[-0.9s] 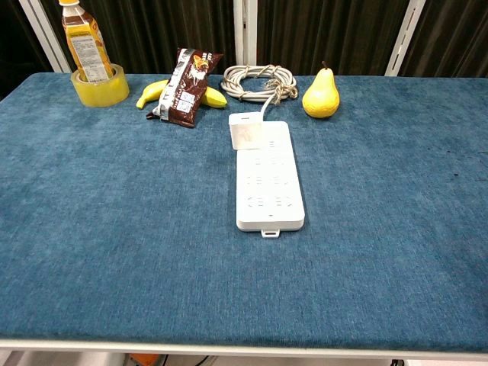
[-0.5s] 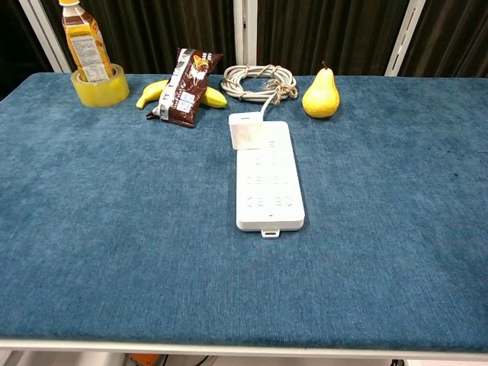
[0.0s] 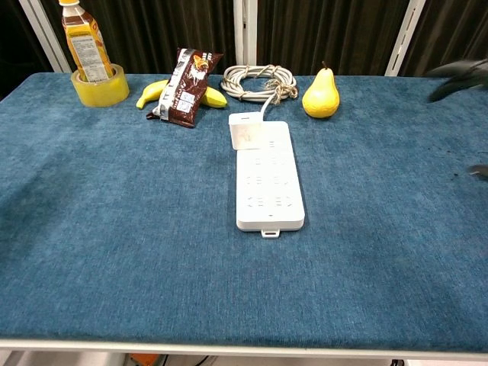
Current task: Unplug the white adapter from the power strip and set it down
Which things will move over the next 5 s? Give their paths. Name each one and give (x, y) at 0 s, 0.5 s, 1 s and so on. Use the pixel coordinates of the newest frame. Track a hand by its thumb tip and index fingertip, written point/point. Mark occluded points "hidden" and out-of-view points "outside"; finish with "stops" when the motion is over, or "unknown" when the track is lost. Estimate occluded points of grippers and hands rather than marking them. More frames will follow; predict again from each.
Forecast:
white power adapter: (246, 131) (246, 131) (246, 131) (245, 132) (244, 132) (245, 133) (245, 133) (249, 114) (204, 98) (156, 137) (150, 141)
left robot hand: outside (133, 104)/(175, 47) (230, 120)/(262, 86) (251, 139)/(277, 110) (246, 151)/(270, 128) (253, 146)/(264, 134) (256, 145)/(264, 136) (262, 124)/(269, 113) (217, 105)/(222, 93) (159, 119)/(182, 65) outside
right robot hand: (469, 170)/(430, 100) (319, 216)/(279, 165) (299, 226)/(269, 191) (290, 226)/(257, 194) (288, 230)/(256, 197) (289, 230)/(256, 197) (290, 231)/(257, 198) (291, 232)/(258, 198) (300, 223)/(274, 189) (390, 161)/(355, 114) outside

